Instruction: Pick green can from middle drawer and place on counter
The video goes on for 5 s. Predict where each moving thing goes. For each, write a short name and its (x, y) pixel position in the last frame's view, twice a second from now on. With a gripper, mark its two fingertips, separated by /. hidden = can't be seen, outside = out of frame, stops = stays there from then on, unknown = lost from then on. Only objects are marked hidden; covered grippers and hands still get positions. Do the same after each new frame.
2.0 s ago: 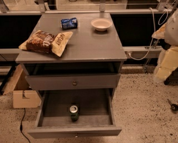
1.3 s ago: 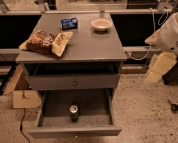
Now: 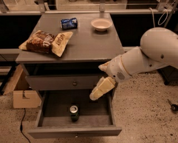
robot gripper with yellow fingers: (92, 98)/(99, 67) (84, 109)/(92, 80) (78, 117)/(88, 90) (74, 117)/(86, 92) (74, 116)/(86, 91) (74, 116)/(86, 93) (72, 117)/(84, 96) (71, 118)/(81, 97) (70, 120)/(78, 98) (69, 117)/(76, 100) (71, 115)/(75, 103)

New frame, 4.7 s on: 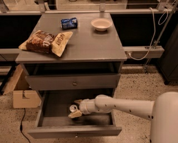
green can: (74, 112) (76, 111) (80, 110) (87, 108) (93, 105) (96, 102) (103, 97) (112, 88) (117, 82) (118, 73) (121, 54)
robot gripper with yellow fingers: (69, 116)/(75, 101) (71, 114)/(75, 103) (76, 113)/(79, 103) (83, 111)/(86, 101) (88, 109)/(91, 97) (92, 107)/(94, 95) (99, 102)/(102, 88) (108, 93)/(111, 79) (112, 87)/(115, 72) (113, 77)/(116, 63) (116, 55)/(120, 44)

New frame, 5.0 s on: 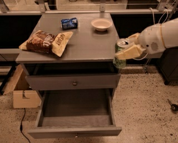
green can: (121, 54) (120, 53) (119, 47) (118, 39) (117, 34) (115, 33) (113, 34) stops
robot gripper with yellow fingers: (116, 55)/(120, 44) (115, 54)/(119, 43) (113, 47)/(118, 37) (111, 38)/(116, 30) (109, 32)/(114, 25) (107, 29)/(113, 24) (106, 31)/(111, 26) (105, 33)/(110, 27) (105, 33)/(110, 27) (104, 34)/(111, 27) (101, 36)/(113, 25)

